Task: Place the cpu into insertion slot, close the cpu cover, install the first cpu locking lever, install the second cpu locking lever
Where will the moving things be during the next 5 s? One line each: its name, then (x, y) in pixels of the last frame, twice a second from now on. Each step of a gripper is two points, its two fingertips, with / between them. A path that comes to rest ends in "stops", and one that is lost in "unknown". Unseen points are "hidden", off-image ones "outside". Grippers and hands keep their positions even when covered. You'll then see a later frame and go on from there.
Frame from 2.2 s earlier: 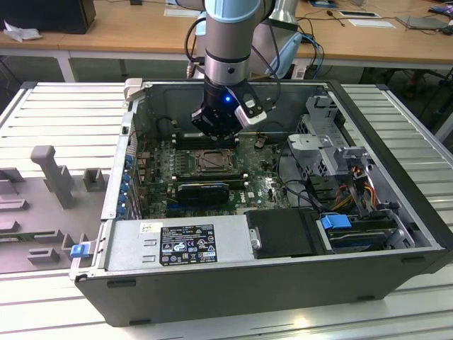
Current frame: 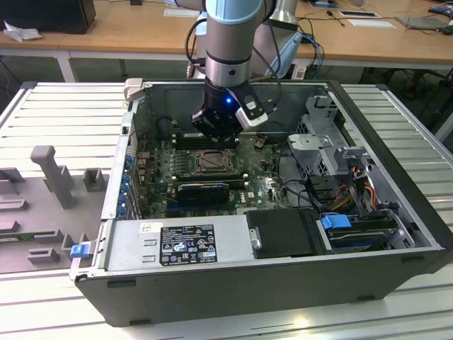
gripper: (220, 149)/(220, 149) (220, 149)/(220, 149) (220, 149)/(220, 149) (221, 144)/(220, 144) (221, 137)/(221, 137) (222, 139)/(221, 139) (222, 145)/(222, 145) (222, 152)/(222, 152) (222, 159)/(221, 159) (217, 163)/(217, 163) (211, 165)/(211, 165)

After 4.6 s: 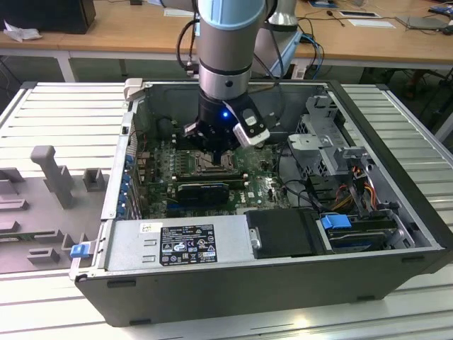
metal cpu locking lever: (214, 164) (213, 166) (213, 169) (213, 170) stops
gripper: (216, 163)/(216, 163) (208, 165)/(208, 165) (204, 168)/(204, 168) (203, 171)/(202, 171) (202, 172)/(201, 172) (201, 173)/(201, 173) (200, 174)/(200, 174) (198, 174)/(198, 174) stops

